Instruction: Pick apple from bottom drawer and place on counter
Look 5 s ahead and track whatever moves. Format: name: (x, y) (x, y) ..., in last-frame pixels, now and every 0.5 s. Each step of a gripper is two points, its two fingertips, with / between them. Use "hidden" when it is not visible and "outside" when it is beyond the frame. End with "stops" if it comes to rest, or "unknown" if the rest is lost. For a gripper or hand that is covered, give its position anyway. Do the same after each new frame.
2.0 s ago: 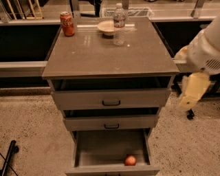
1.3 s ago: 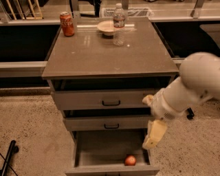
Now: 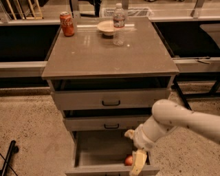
robot gripper with yellow fingers: (125, 135)/(131, 175) (125, 149)/(134, 175) (126, 150)/(137, 175) (128, 146)/(138, 175) (129, 142)/(140, 175) (129, 140)/(144, 173) (128, 139)/(146, 169) (126, 138)/(149, 164) (126, 136)/(151, 159) (127, 137)/(152, 160) (130, 142)/(152, 168)

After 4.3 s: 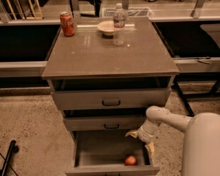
red apple: (130, 161) (130, 161) (130, 161) (130, 161) (130, 161) (130, 161) (130, 161) (129, 159) (128, 158) (127, 157) (127, 156)
robot gripper with yellow fingers: (126, 136)/(152, 157) (129, 141)/(152, 165) (131, 143)/(151, 169) (134, 143)/(151, 171) (136, 142)/(148, 169) (134, 142)/(140, 165) (132, 142)/(137, 165) (130, 145)/(135, 165) (128, 147)/(132, 165) (126, 149)/(130, 165) (124, 149)/(128, 164)

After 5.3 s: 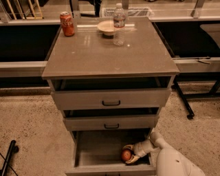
red apple: (126, 155) (128, 154) (133, 152) (128, 149) (124, 147) (119, 146) (115, 153) (115, 150) (114, 142) (113, 131) (110, 121)
robot gripper with yellow fingers: (123, 149)/(126, 163) (124, 148)/(128, 162) (129, 145)/(133, 160) (124, 142)/(129, 158) (119, 140)/(124, 155) (114, 139)/(120, 155) (109, 146)/(116, 163) (109, 143)/(116, 160) (109, 134)/(114, 152) (107, 122)/(112, 142) (104, 111)/(109, 133)

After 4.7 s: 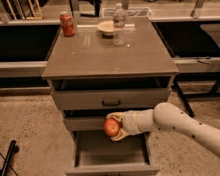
red apple: (112, 127) (109, 117) (105, 108) (103, 98) (105, 90) (105, 82) (103, 73) (105, 63) (108, 59) (110, 55) (110, 55)
robot gripper with yellow fingers: (107, 118)/(111, 139) (102, 107)/(108, 130) (98, 97)/(104, 121) (95, 87)/(103, 112) (97, 79)/(104, 104) (98, 71)/(104, 95) (97, 63)/(102, 85) (100, 53)/(103, 75) (104, 49)/(104, 69) (107, 46)/(105, 65) (108, 45)/(104, 64)

